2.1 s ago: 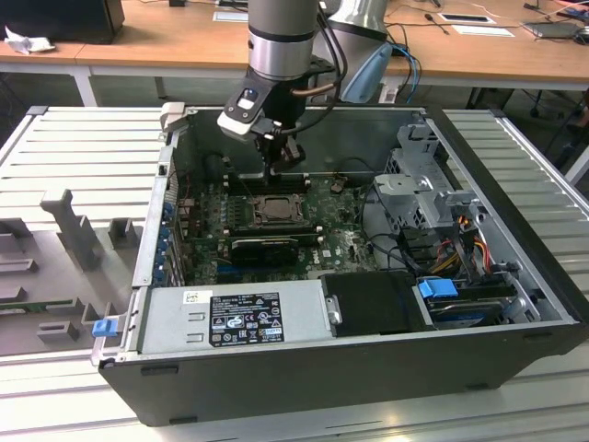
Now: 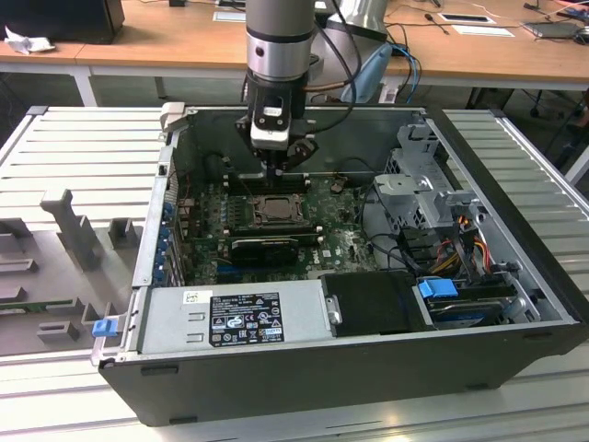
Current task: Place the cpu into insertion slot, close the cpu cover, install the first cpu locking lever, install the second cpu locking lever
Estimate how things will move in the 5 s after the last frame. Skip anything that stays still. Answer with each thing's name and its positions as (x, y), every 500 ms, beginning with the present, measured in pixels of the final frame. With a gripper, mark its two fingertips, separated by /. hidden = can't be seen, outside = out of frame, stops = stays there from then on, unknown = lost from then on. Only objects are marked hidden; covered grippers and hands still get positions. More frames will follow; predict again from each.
gripper: (274, 186)/(274, 186) (274, 186)/(274, 186) (275, 186)/(274, 186) (275, 187)/(274, 186) (275, 187)/(274, 187) (275, 187)/(274, 187) (275, 188)/(274, 188) (275, 187)/(274, 187) (270, 184)/(270, 184) (262, 184)/(262, 184) (258, 185)/(258, 185)

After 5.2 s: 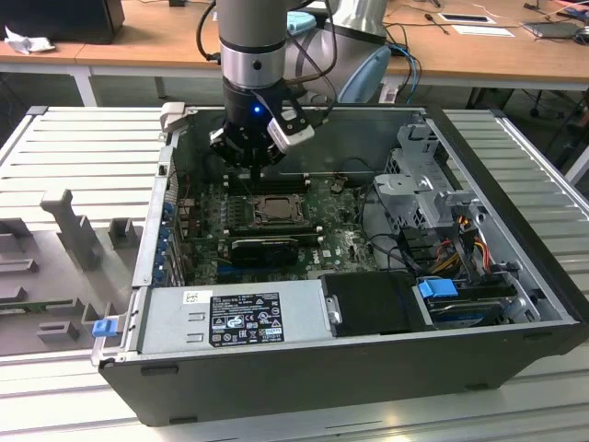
gripper: (256, 185)/(256, 185) (245, 185)/(245, 185) (235, 185)/(234, 185) (230, 184)/(230, 184) (229, 183)/(229, 183) (229, 181)/(228, 181) (228, 178)/(227, 178) (229, 178)/(229, 178) stops

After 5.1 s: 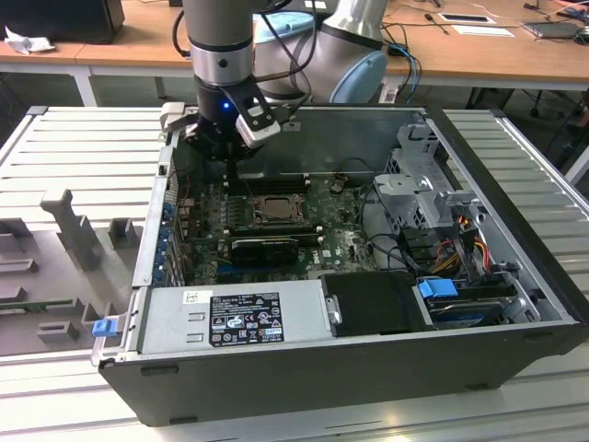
metal cpu locking lever: (247, 183) (247, 183) (248, 183) (248, 182) (249, 182) (252, 182) (263, 184) (273, 187) stops
gripper: (233, 178)/(233, 178) (234, 178)/(234, 178) (235, 178)/(235, 178) (236, 177)/(236, 178) (237, 177)/(237, 178) (244, 177)/(244, 177) (249, 177)/(249, 177) (252, 177)/(252, 177) (253, 178)/(252, 178) (255, 179)/(255, 179) (256, 183)/(256, 183)

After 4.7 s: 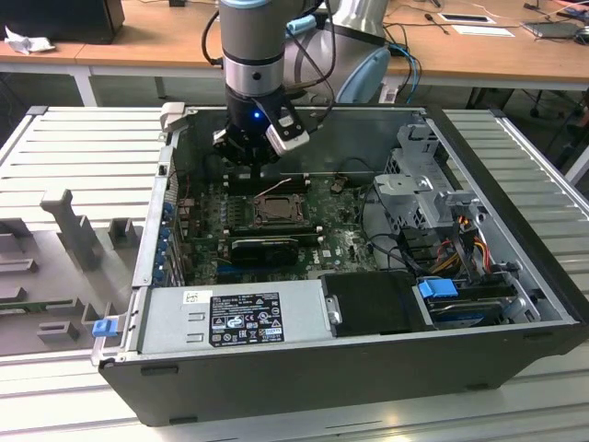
gripper: (256, 180)/(256, 180) (259, 183)/(258, 183) (265, 184)/(264, 184) (267, 183)/(266, 183) (272, 183)/(271, 183) (275, 183)/(275, 183) (278, 185)/(278, 185) (281, 186)/(281, 186) (283, 188)/(283, 188) stops

